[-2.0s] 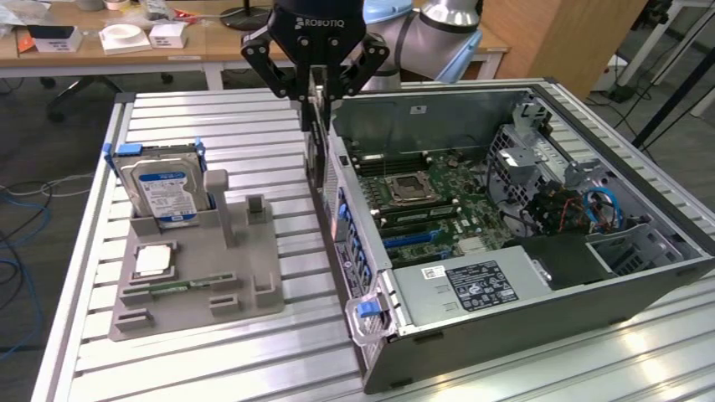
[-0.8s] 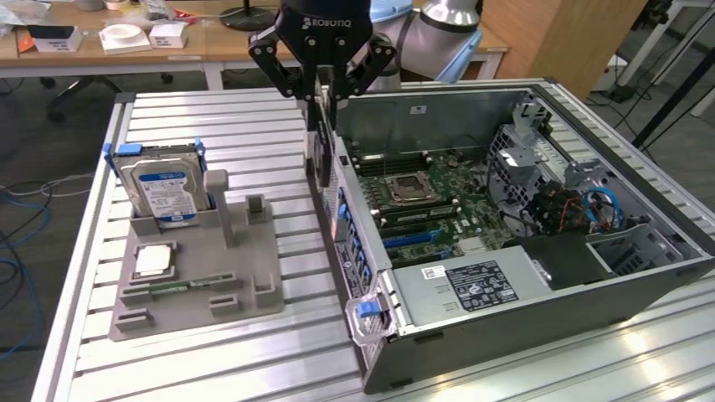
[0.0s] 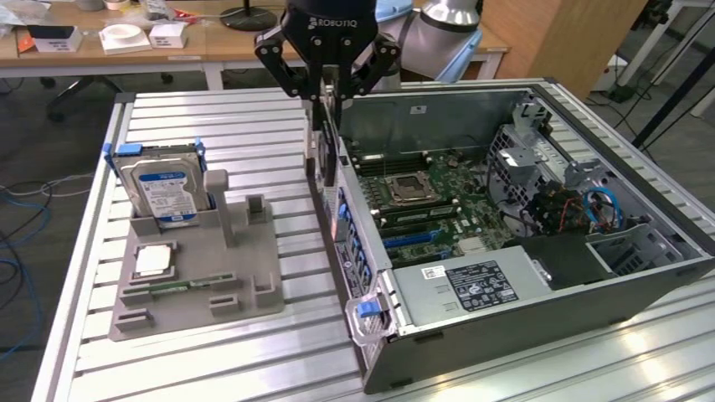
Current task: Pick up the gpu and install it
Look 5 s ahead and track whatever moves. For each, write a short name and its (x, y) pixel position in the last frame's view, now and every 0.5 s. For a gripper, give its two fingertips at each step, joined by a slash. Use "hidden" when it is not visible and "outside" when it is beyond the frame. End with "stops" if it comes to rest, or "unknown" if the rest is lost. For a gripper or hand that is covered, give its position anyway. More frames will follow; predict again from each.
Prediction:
black graphics card: (327, 130) (330, 130) (332, 130) (335, 130) (339, 129) (342, 128) (345, 128) (348, 128) (351, 128) (355, 128) (358, 127)
gripper: (331, 126)/(316, 126) (334, 125)/(319, 126) (336, 125)/(321, 126) (338, 125)/(324, 125) (341, 125)/(327, 125) (345, 124)/(330, 125) (348, 124)/(333, 125) (351, 124)/(336, 124) (354, 124)/(340, 124) (357, 123)/(343, 124) (361, 123)/(346, 124)

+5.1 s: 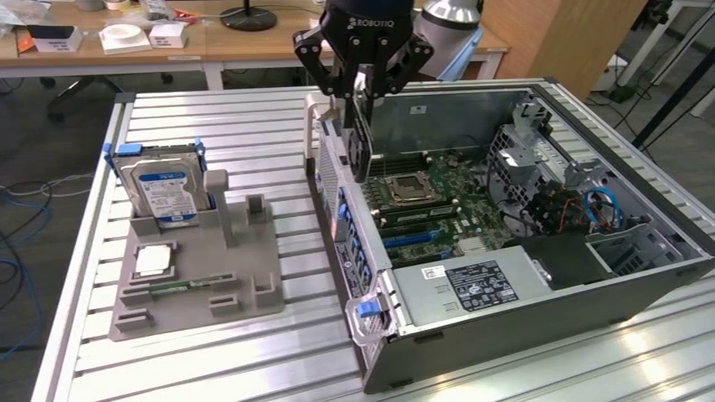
black graphics card: (359, 127) (361, 127) (364, 127) (367, 127) (370, 126) (373, 126) (374, 126) (376, 126) (377, 126) stops
gripper: (361, 123)/(347, 123) (364, 123)/(350, 123) (367, 123)/(353, 123) (370, 122)/(356, 123) (373, 122)/(359, 123) (375, 122)/(361, 123) (376, 122)/(362, 123) (376, 122)/(362, 123) (379, 122)/(365, 122) stops

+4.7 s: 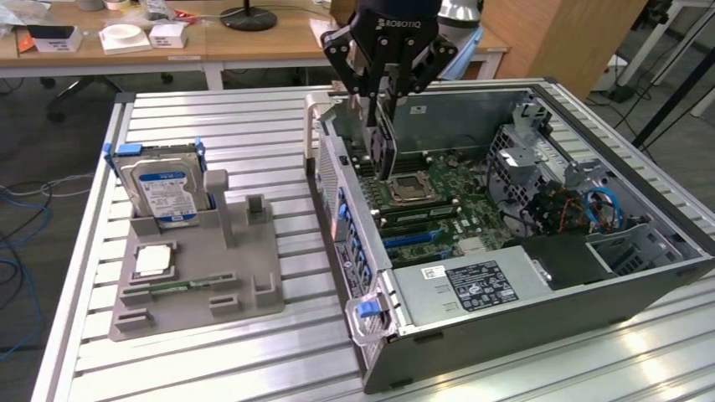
black graphics card: (381, 126) (382, 126) (384, 125) (387, 125) (390, 125) (393, 125) (395, 125) (397, 125) stops
gripper: (383, 122)/(369, 122) (384, 122)/(370, 122) (386, 121)/(372, 122) (389, 121)/(375, 121) (392, 121)/(379, 121) (395, 120)/(381, 121) (397, 120)/(383, 121) (398, 120)/(385, 121) stops

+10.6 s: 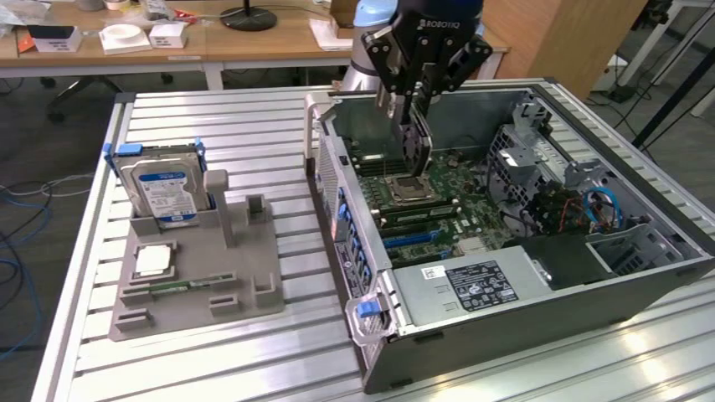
black graphics card: (413, 123) (415, 123) (417, 123) (418, 123) (419, 123) (421, 123) (422, 123) (423, 123) stops
gripper: (415, 119)/(402, 119) (416, 119)/(403, 119) (418, 119)/(405, 119) (419, 119)/(406, 119) (420, 118)/(407, 119) (422, 118)/(408, 119) (423, 118)/(410, 119) (425, 118)/(412, 118) stops

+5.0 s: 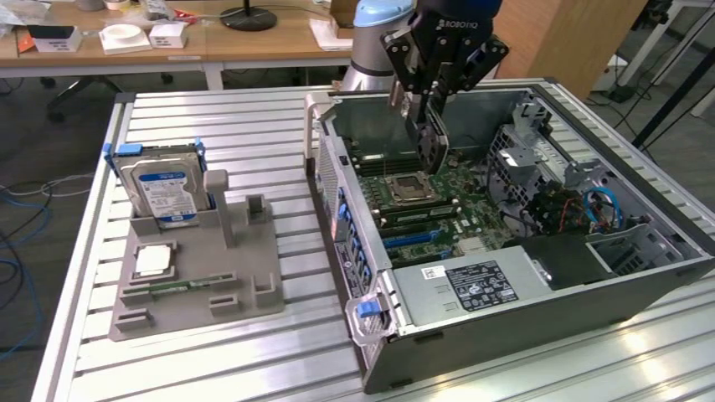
black graphics card: (429, 122) (430, 122) (430, 122) (431, 122) (433, 122) (435, 122) (436, 122) (438, 121) (440, 121) stops
gripper: (430, 118)/(417, 118) (431, 118)/(418, 118) (431, 118)/(418, 118) (431, 118)/(418, 118) (434, 117)/(421, 118) (436, 117)/(424, 117) (438, 117)/(425, 117) (440, 117)/(427, 117) (442, 117)/(429, 117) (444, 117)/(432, 117) (448, 116)/(435, 117)

